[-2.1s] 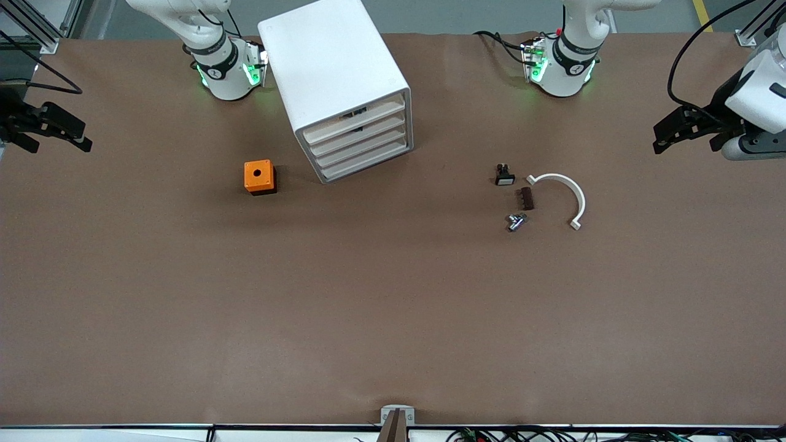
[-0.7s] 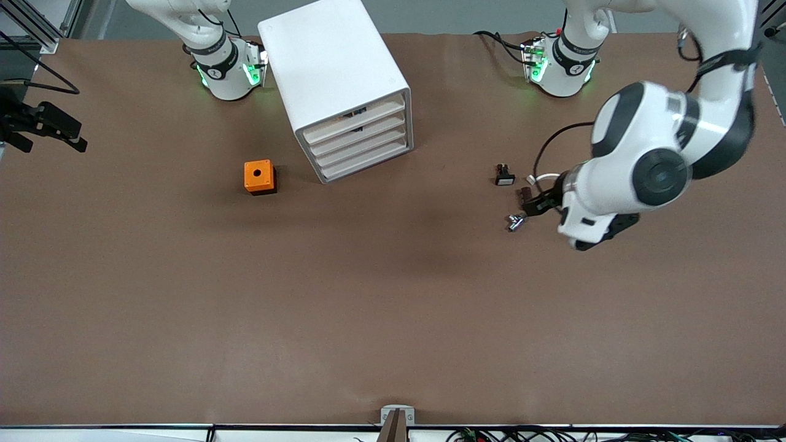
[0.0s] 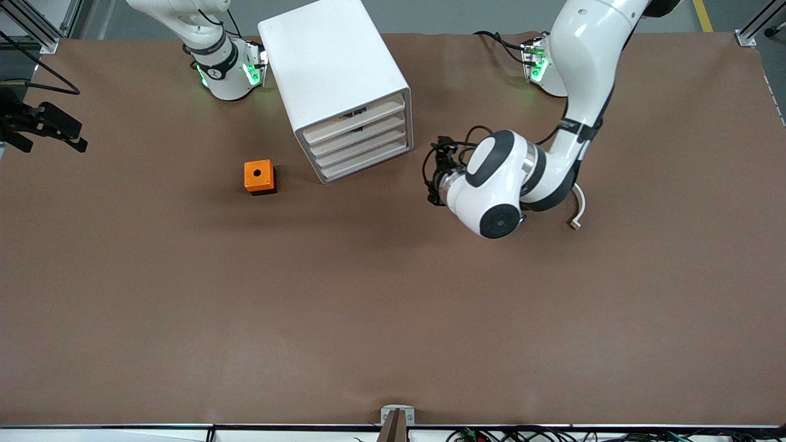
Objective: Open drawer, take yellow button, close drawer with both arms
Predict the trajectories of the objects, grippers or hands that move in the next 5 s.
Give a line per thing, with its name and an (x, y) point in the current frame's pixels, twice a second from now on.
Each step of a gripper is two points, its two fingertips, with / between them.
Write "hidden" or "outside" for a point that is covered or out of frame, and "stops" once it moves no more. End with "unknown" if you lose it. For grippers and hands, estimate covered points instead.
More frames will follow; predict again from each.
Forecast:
white drawer: (336, 75) (336, 75) (336, 75) (336, 75) (343, 90) (360, 129) (367, 146) stops
yellow push button: hidden hidden hidden hidden hidden (378, 172) (378, 172) (378, 172) (378, 172) (378, 171) (360, 176)
robot's left gripper: (429, 182)/(435, 147) (399, 163)/(394, 136) (376, 139)/(370, 118) (366, 122)/(363, 111) (370, 126)/(368, 122) (393, 176)/(392, 172) (407, 204)/(400, 182) (457, 240)/(450, 206) (471, 252)/(483, 215) (448, 248)/(476, 221) (405, 234)/(435, 213)
robot's right gripper: (30, 147)/(81, 147) (30, 147)/(81, 147) (27, 146)/(78, 146) (49, 172)/(97, 172) (71, 199)/(115, 204) (171, 179)/(204, 203) (290, 151)/(315, 181) (350, 155)/(367, 186) (368, 152)/(383, 183) (374, 161)/(382, 177) (373, 167)/(380, 180)

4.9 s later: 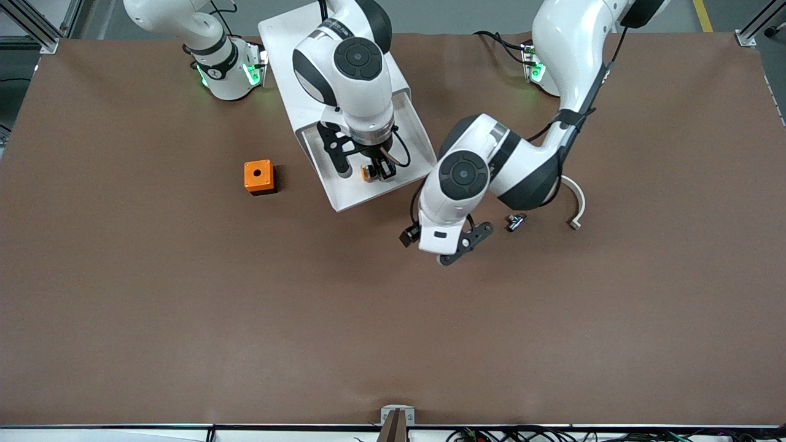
white drawer: (367, 146) (366, 143) (355, 118) (337, 76) stops
yellow push button: (378, 169) (296, 199) (210, 230) (120, 261) (120, 275) (131, 281) stops
robot's left gripper: (412, 239)/(441, 217) (389, 212)/(421, 194) (368, 185)/(398, 167) (348, 154)/(376, 135) (346, 146)/(373, 126) (367, 171)/(392, 147) (470, 245)/(499, 218) (598, 249)/(635, 227) (664, 192)/(714, 182) (672, 135)/(724, 131) (658, 129)/(709, 124)
robot's right gripper: (375, 164)/(382, 177) (320, 180)/(332, 191) (179, 233)/(195, 239) (113, 259)/(128, 261) (112, 273)/(127, 273) (123, 280)/(137, 279) (105, 284)/(139, 278) (58, 246)/(96, 247) (56, 209)/(100, 212) (59, 195)/(106, 195) (53, 197)/(101, 197)

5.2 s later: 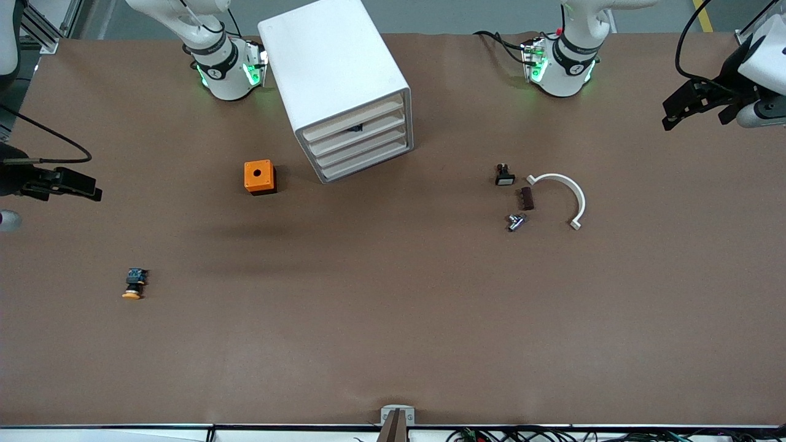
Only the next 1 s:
robot's right gripper: (47, 195)/(96, 195) (45, 175)/(95, 175) (52, 168)/(101, 167)

